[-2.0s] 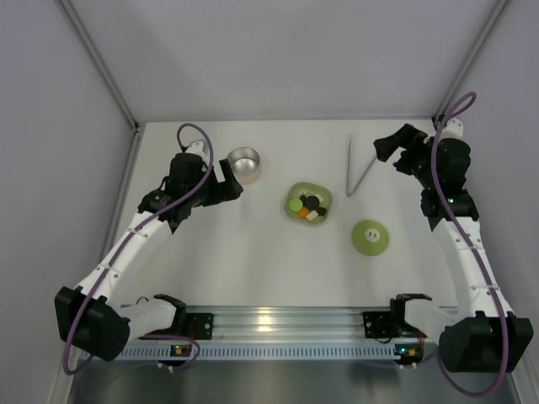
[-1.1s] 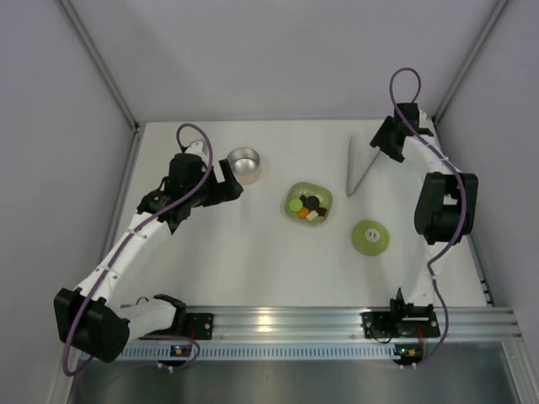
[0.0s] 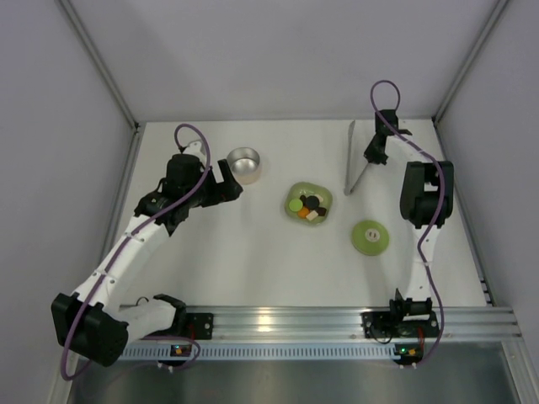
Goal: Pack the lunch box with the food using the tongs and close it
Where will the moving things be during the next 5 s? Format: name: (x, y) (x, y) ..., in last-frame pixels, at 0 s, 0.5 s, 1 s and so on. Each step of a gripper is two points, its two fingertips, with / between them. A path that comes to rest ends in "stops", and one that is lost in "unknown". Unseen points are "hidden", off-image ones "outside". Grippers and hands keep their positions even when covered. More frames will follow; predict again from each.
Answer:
metal tongs: (356, 161) (346, 153) (320, 133) (317, 133) (322, 128) (322, 127) (318, 129) stops
robot's left gripper: (214, 195)/(241, 188) (235, 190)/(257, 185) (274, 177)/(287, 172) (299, 168)/(307, 166) (303, 161)/(308, 159) (299, 158)/(303, 159) (315, 155)/(319, 157) stops
robot's right gripper: (370, 162)/(370, 162) (357, 154)/(357, 154) (318, 143)/(318, 143) (314, 137)/(314, 137) (315, 132)/(315, 132) (316, 130)/(316, 130) (311, 131)/(311, 131) stops

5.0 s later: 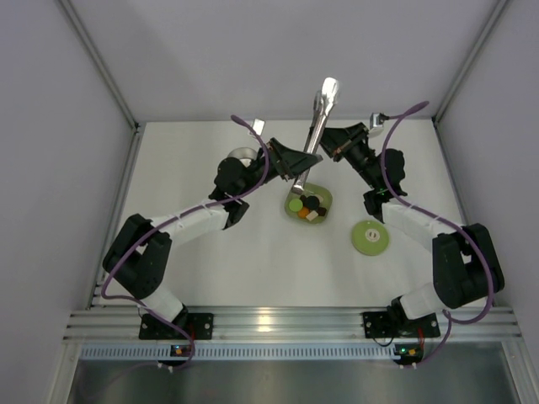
metal tongs: (316, 130) (318, 131) (313, 141) (289, 173) (282, 187) (284, 193) (288, 191) (291, 206) (292, 218) stops
robot's left gripper: (319, 157)/(321, 156) (317, 158)/(321, 158) (308, 160)/(316, 160) (282, 187)/(293, 188) (275, 201)/(284, 203) (275, 206)/(285, 209) (280, 204)/(288, 207) (277, 218)/(290, 223) (277, 227)/(290, 233) (279, 232)/(293, 238) (283, 231)/(295, 236)
robot's right gripper: (312, 127)/(312, 128) (327, 123)/(328, 125) (338, 137)/(341, 139) (360, 140)/(364, 142) (361, 146)/(365, 148) (355, 151)/(360, 153) (346, 157)/(354, 160) (347, 158)/(355, 162) stops

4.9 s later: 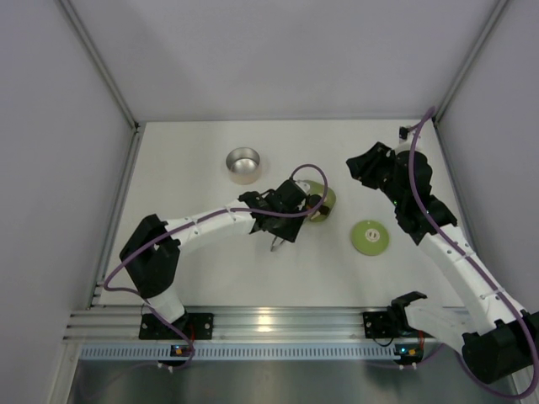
metal tongs: (295, 219) (296, 216) (294, 210) (278, 192) (249, 177) (233, 174) (236, 176) (246, 174) (277, 193) (284, 209) (286, 216)
black round cookie: (314, 200) (314, 200) (311, 191) (292, 166) hidden hidden hidden hidden (239, 165) stops
robot's left gripper: (282, 231)/(295, 237) (285, 230)/(294, 234) (286, 225)/(295, 229) (277, 210)/(287, 214) (231, 184)/(242, 184) (230, 187)/(240, 187) (229, 188)/(244, 187) (235, 189)/(249, 188) (266, 206)/(280, 210) (271, 220)/(284, 226) (270, 228)/(284, 234)

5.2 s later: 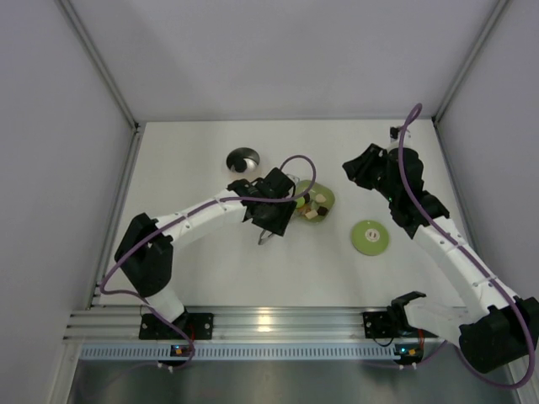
metal tongs: (286, 217) (286, 216) (286, 214) (286, 206) (267, 185) (235, 164) (236, 169) (240, 172) (263, 174) (290, 196) (291, 207)
green round cookie: (298, 202) (299, 201) (300, 201) (301, 192) (281, 168) (243, 146) (244, 156) (248, 169) hidden hidden hidden
robot's left gripper: (269, 227)/(283, 233) (271, 225)/(285, 231) (275, 225)/(284, 229) (277, 220)/(286, 223) (267, 197)/(277, 200) (228, 177)/(238, 176) (230, 184)/(241, 182) (230, 186)/(243, 184) (261, 186)/(274, 187) (277, 209)/(289, 212) (278, 222)/(290, 226)

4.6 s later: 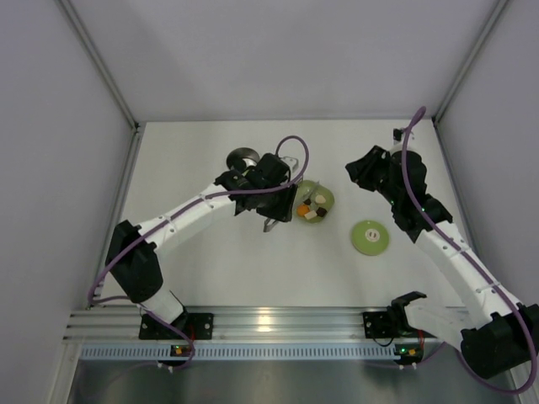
metal tongs: (291, 202) (291, 209) (291, 211) (291, 212) (291, 211) (288, 203) (259, 178) (241, 173) (236, 176) (269, 189) (300, 204)
brown oval chocolate: (307, 199) (307, 199) (305, 199) (304, 197) (305, 194) (302, 184) (268, 156) (247, 154) hidden hidden hidden
robot's left gripper: (278, 215)/(290, 219) (278, 223)/(291, 227) (279, 223)/(291, 227) (279, 224)/(290, 228) (281, 224)/(288, 227) (282, 215)/(290, 217) (256, 191)/(265, 192) (230, 186)/(240, 185) (229, 189)/(242, 188) (266, 193)/(278, 195) (288, 216)/(300, 220)

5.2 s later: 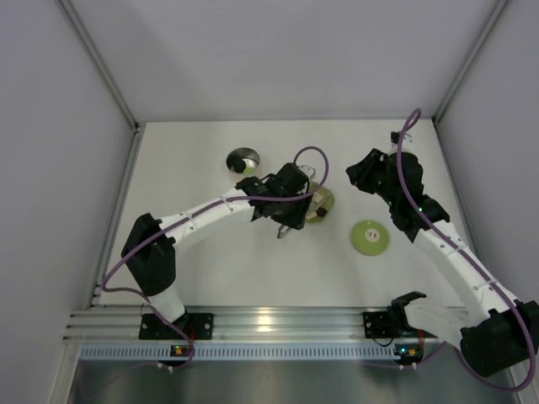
metal tongs: (304, 210) (305, 214) (304, 215) (302, 211) (298, 204) (260, 176) (237, 182) (237, 182) (252, 183) (286, 210) (290, 220)
cream rounded candy: (320, 199) (320, 199) (320, 199) (317, 193) (314, 183) (268, 154) (243, 163) (249, 164) hidden (252, 163) (252, 163)
robot's left gripper: (290, 221)/(302, 225) (292, 226)/(303, 230) (292, 227)/(302, 231) (293, 226)/(301, 229) (292, 217)/(300, 220) (260, 191)/(269, 192) (228, 195)/(238, 193) (229, 194)/(241, 192) (243, 197)/(255, 197) (276, 220)/(288, 225) (281, 234)/(292, 239)

